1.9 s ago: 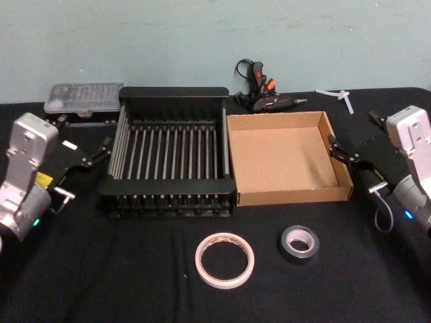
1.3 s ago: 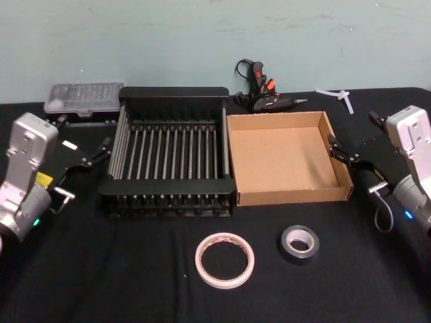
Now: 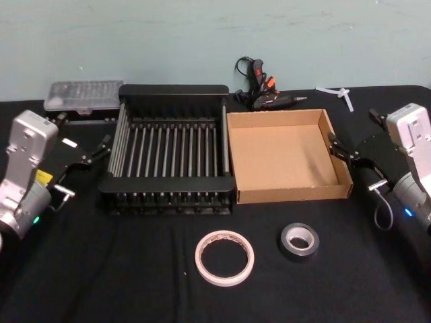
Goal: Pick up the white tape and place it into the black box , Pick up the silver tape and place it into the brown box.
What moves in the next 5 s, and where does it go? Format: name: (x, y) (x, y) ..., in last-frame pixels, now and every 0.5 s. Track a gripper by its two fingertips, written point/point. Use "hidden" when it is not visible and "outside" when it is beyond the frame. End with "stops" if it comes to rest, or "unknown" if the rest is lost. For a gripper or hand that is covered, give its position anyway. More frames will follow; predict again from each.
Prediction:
robot's right gripper: (331, 130)/(370, 110) (327, 130)/(365, 111) (314, 139)/(353, 121) (301, 165)/(339, 147) (299, 195)/(336, 177) (296, 219)/(332, 202) (298, 227)/(334, 210) (297, 230)/(332, 214) (296, 232)/(330, 216) (296, 232)/(330, 216) (303, 228)/(323, 219)

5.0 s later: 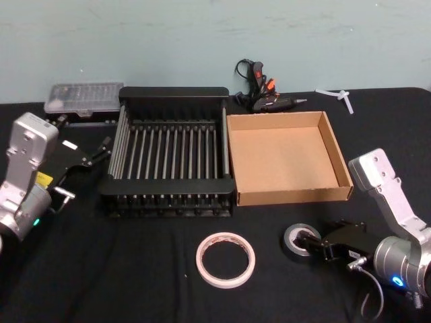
silver tape roll: (302, 242) (305, 239) (303, 234) (309, 205) (315, 170) (308, 145) (297, 134) (289, 140) (288, 142) (290, 146) (289, 147)
robot's right gripper: (303, 228)/(323, 219) (311, 225)/(318, 222) (309, 221)/(316, 218) (314, 192)/(321, 188) (321, 156)/(329, 153) (314, 131)/(321, 128) (300, 123)/(307, 120) (293, 130)/(299, 127) (292, 130)/(299, 127) (284, 133)/(307, 123) (279, 135)/(312, 121)

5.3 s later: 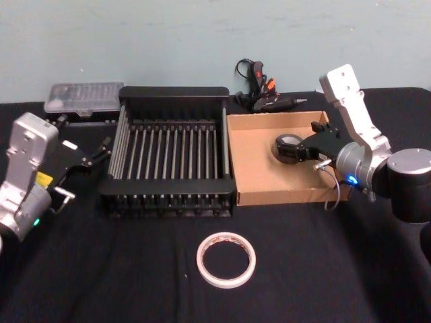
robot's right gripper: (279, 135)/(312, 121) (279, 130)/(313, 116) (279, 140)/(313, 122) (273, 172)/(306, 150) (256, 213)/(287, 189) (243, 235)/(273, 209) (233, 243)/(262, 215) (227, 250)/(255, 221) (226, 252)/(254, 224) stops

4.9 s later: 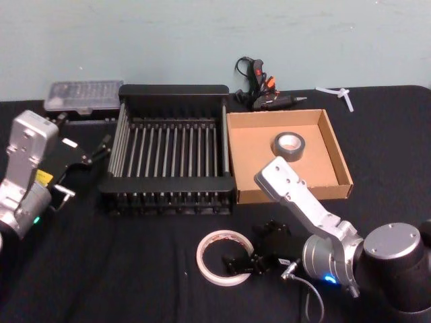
white tape roll: (225, 260) (225, 260) (225, 260) (229, 269) (230, 258) (231, 247) (232, 227) (233, 198) (225, 161) (205, 136) (188, 126)
robot's right gripper: (225, 254)/(254, 226) (226, 252)/(253, 227) (232, 246)/(247, 232) (239, 241)/(243, 238) (240, 239)/(243, 236) (242, 223)/(245, 219) (244, 202)/(247, 198) (246, 175)/(249, 172) (241, 134)/(245, 130) (218, 112)/(222, 109) (198, 100)/(202, 97)

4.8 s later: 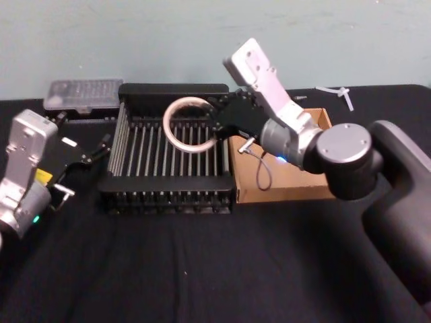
white tape roll: (192, 124) (182, 129) (179, 135) (181, 138) (185, 141) (190, 143) (195, 146) stops
robot's right gripper: (204, 102)/(208, 99) (193, 106)/(196, 103) (190, 114)/(194, 111) (190, 115)/(194, 112) (183, 120)/(198, 106) (177, 126)/(204, 100) (176, 123)/(205, 95) (205, 104)/(240, 79) (259, 104)/(297, 82) (295, 127)/(333, 108) (297, 141)/(334, 123)

